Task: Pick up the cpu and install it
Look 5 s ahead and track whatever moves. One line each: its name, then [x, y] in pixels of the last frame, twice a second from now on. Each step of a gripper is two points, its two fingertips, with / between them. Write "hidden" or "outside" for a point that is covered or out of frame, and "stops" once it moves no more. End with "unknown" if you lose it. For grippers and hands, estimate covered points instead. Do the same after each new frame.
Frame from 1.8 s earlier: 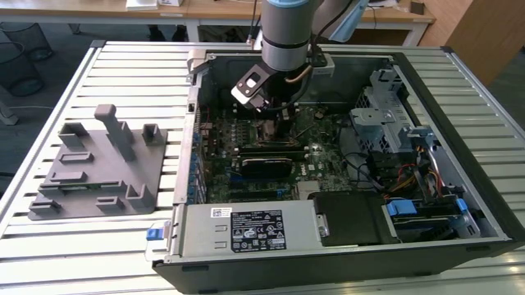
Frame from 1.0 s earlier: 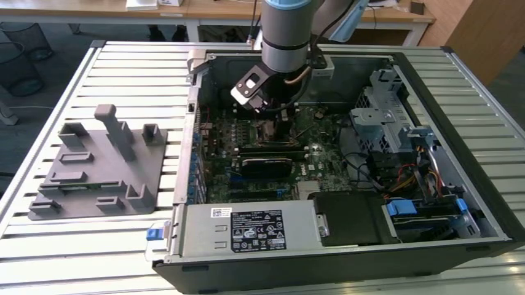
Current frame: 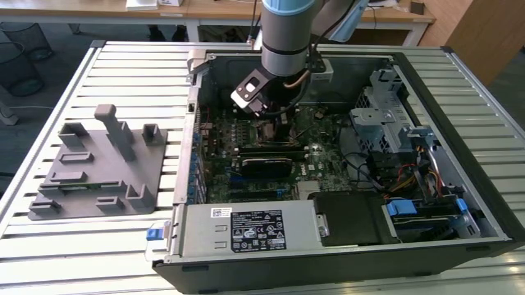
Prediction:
gripper: [278, 148]/[275, 133] [278, 149]/[275, 134] [278, 149]/[275, 134] [278, 149]/[275, 134] [278, 150]/[275, 134] [278, 150]/[275, 133] [278, 150]/[275, 132] [279, 149]/[275, 131] [279, 146]/[275, 129] [278, 141]/[276, 130] [277, 137]/[277, 133]

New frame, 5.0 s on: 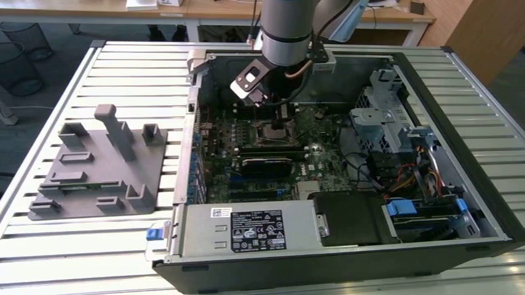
gripper: [277, 137]/[277, 133] [277, 134]/[277, 134] [277, 133]/[277, 133] [277, 133]/[277, 132] [277, 131]/[277, 131] [278, 130]/[278, 130] [278, 128]/[278, 128] stops

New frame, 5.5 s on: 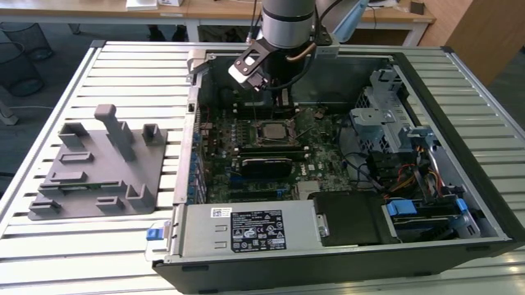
gripper: [277, 126]/[277, 125] [277, 125]/[277, 125] [277, 125]/[277, 125] [278, 124]/[277, 123] [278, 120]/[278, 120] [278, 118]/[278, 118] [280, 118]/[280, 118] [282, 119]/[282, 119] [286, 120]/[286, 120] [295, 120]/[295, 120] [304, 120]/[304, 119]

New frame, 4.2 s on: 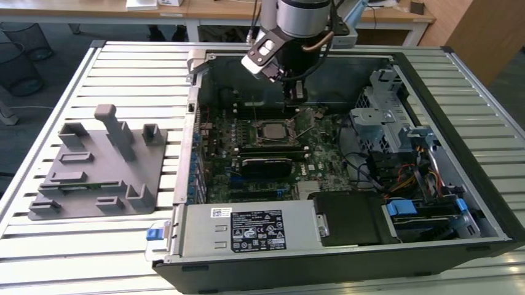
gripper: [289, 120]/[289, 120] [299, 120]/[299, 120] [307, 120]/[307, 119] [312, 119]/[312, 119] [318, 118]/[318, 118] [321, 117]/[321, 117] [321, 120]/[321, 120] [322, 123]/[322, 122] [320, 124]/[319, 123] [317, 124]/[317, 124] [314, 124]/[314, 124]

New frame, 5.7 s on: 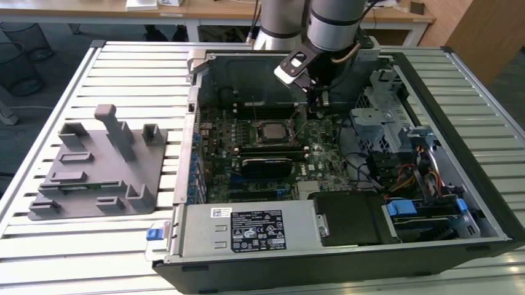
metal CPU socket load plate: [298, 121] [296, 120] [295, 120] [293, 120] [292, 120] [290, 119] [288, 119] [286, 119] [283, 120] [281, 121] [279, 122]
gripper: [311, 124]/[311, 124] [309, 124]/[308, 124] [307, 125]/[307, 124] [305, 125]/[305, 125] [302, 125]/[302, 125] [298, 126]/[298, 126] [296, 126]/[296, 126] [295, 126]/[295, 126] [288, 128]/[288, 128] [281, 129]/[281, 129] [279, 130]/[279, 130]

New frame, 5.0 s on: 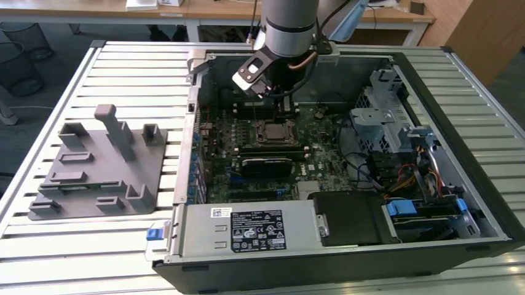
gripper: [279, 130]/[279, 130] [279, 130]/[279, 130] [278, 130]/[278, 130] [274, 131]/[274, 131] [272, 134]/[272, 133] [269, 135]/[269, 135] [267, 137]/[266, 137] stops

